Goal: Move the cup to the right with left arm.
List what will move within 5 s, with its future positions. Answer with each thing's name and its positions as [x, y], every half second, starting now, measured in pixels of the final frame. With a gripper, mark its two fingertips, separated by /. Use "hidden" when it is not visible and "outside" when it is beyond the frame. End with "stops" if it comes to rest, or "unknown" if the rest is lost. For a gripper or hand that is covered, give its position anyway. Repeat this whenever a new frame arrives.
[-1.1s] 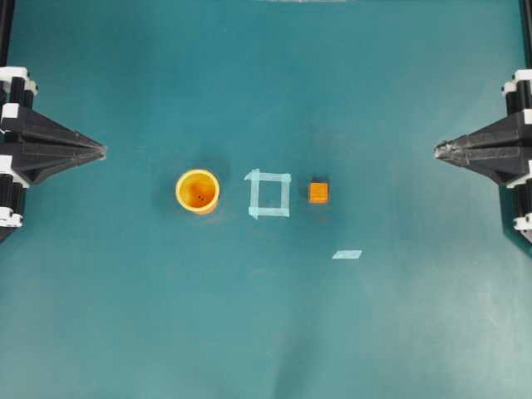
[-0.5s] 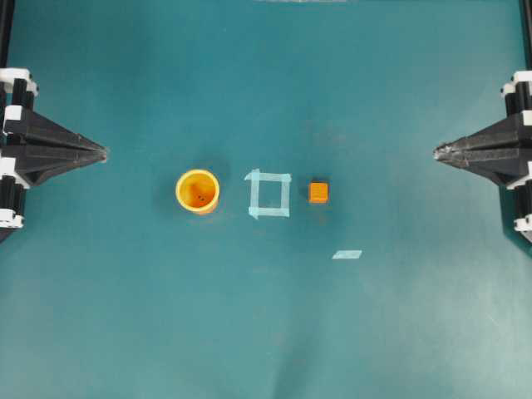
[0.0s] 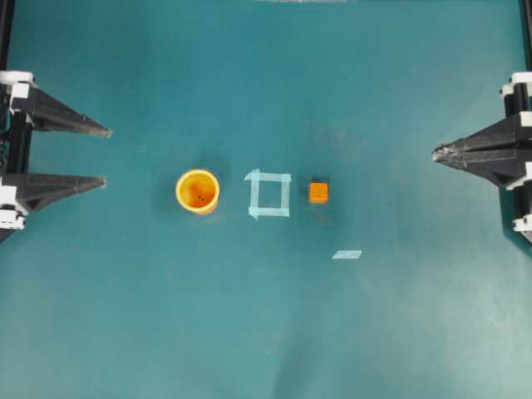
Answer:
orange cup: [198, 192] [198, 192] [198, 192] [198, 192] [198, 192] [199, 191] [205, 186] [219, 181] [276, 180] [328, 179] [371, 180]
robot's left gripper: [103, 123]/[97, 182] [148, 145]/[143, 203] [169, 165]/[163, 220] [177, 166]/[175, 218] [203, 167]/[202, 218] [213, 172]/[211, 215] [217, 169]/[216, 211] [230, 163]/[229, 207] [283, 162]/[282, 206] [339, 160]/[338, 205] [383, 161]/[383, 206]

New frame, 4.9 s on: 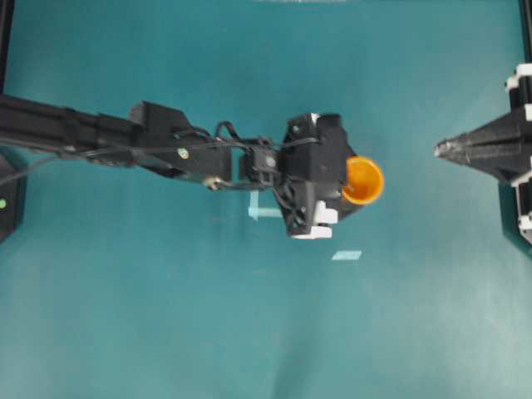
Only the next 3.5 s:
orange cup: [361, 180] [404, 179] [435, 179] [448, 180] stops
robot's left gripper: [371, 162]/[371, 206] [413, 162]/[413, 206] [446, 163]/[447, 207] [460, 162]/[461, 206] stops
robot's right gripper: [447, 162]/[445, 140] [454, 159]/[452, 137] [458, 157]/[456, 135] stops

